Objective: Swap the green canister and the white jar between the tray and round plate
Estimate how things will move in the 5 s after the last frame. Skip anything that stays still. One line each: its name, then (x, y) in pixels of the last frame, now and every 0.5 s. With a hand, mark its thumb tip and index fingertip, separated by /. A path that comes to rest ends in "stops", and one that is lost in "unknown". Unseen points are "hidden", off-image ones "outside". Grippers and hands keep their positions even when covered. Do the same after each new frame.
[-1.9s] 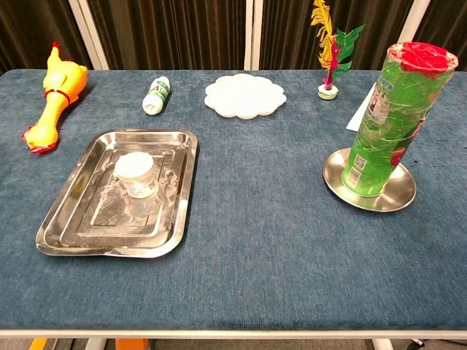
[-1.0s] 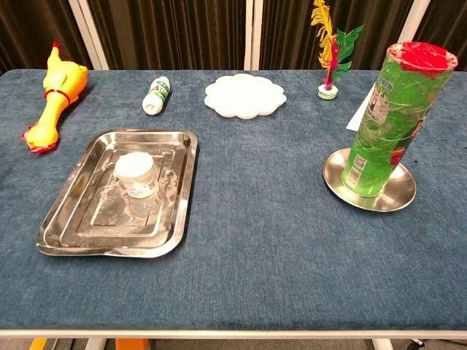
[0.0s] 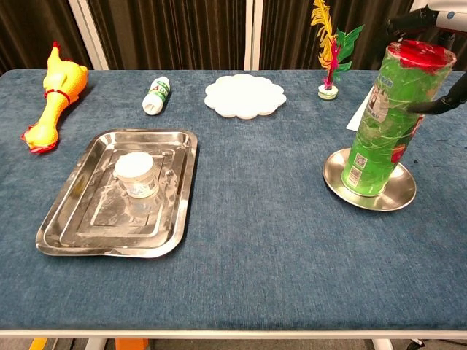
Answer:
green canister with red lid: (392, 120) (371, 84) (261, 64) (236, 92) (238, 96) stops
left robot hand: outside outside outside outside outside (26, 103)/(29, 40) (78, 159)/(110, 98) (110, 193)/(155, 141) (116, 191)/(151, 155) (124, 189)/(156, 158) (131, 187)/(158, 159)
right robot hand: (409, 109)/(380, 55) (384, 71)/(363, 18) (268, 47)/(252, 0) (239, 77)/(217, 31) (258, 77)/(219, 3) (449, 87)/(396, 20) outside outside outside outside outside

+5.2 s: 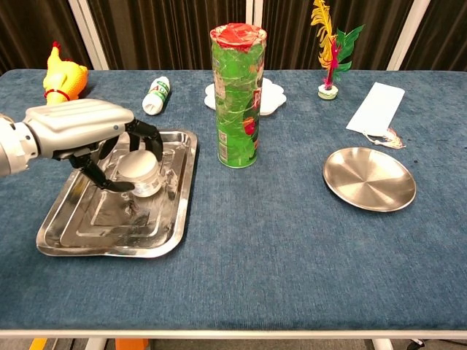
green canister with red lid: (238, 96) (238, 96) (238, 96) (238, 96) (238, 96) (238, 96) (238, 96) (238, 96) (237, 96) (235, 96) (215, 72)
small white jar: (140, 174) (196, 168) (257, 200) (275, 200) (276, 198) (271, 204) stops
left robot hand: (133, 187)/(159, 159) (185, 185)/(217, 152) (246, 217)/(281, 187) (256, 214)/(302, 172) (195, 180)/(251, 121) (67, 117)/(100, 65) (126, 47)/(151, 0) (206, 60)/(250, 2) (222, 79)/(275, 15) (223, 88)/(263, 42) (201, 59)/(239, 18)

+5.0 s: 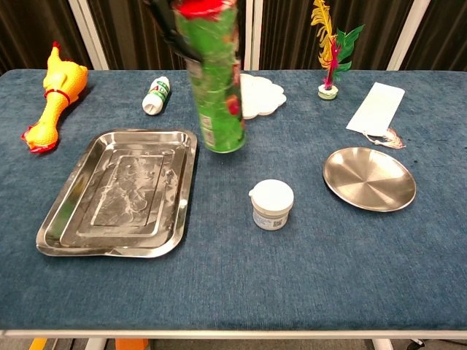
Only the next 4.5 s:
green canister with red lid: (215, 72) (146, 93) (137, 99) stops
small white jar: (271, 204) (271, 204) (271, 204) (271, 204) (271, 204) (271, 204) (271, 204) (271, 204) (281, 190) (366, 160)
left robot hand: (201, 59)/(239, 18) (129, 84)/(166, 46) (111, 88)/(163, 32) (59, 77)/(101, 22) outside outside outside outside outside outside
right robot hand: outside outside outside outside (447, 121)/(389, 15) (352, 192)/(279, 109) (295, 222)/(232, 157) (279, 221)/(246, 192) (287, 208)/(258, 179) (369, 174)/(345, 146)

